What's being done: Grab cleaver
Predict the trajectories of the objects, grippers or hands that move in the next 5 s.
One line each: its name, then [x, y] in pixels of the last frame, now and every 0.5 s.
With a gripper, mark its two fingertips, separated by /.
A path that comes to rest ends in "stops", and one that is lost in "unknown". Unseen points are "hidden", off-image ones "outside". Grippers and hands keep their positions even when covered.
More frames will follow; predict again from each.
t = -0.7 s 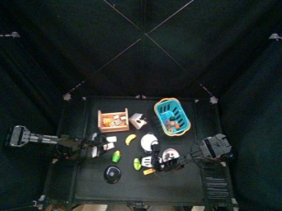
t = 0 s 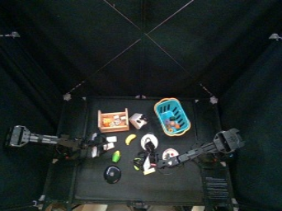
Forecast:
robot's right gripper: [132, 160]/[136, 153] [132, 141]/[137, 137] [132, 134]/[137, 132] [134, 137]/[137, 136] [131, 139]/[135, 139] [132, 138]/[136, 137] [132, 138]/[136, 137] [132, 138]/[136, 137] [132, 138]/[136, 137] [154, 146]/[161, 145] [145, 147]/[151, 146]

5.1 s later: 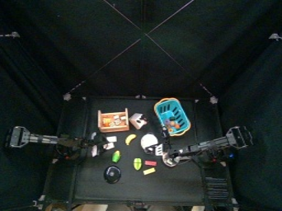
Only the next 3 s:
robot's right gripper: [145, 147]/[150, 145] [146, 142]/[153, 141] [142, 131]/[148, 126] [133, 126]/[140, 120] [134, 124]/[140, 118] stops

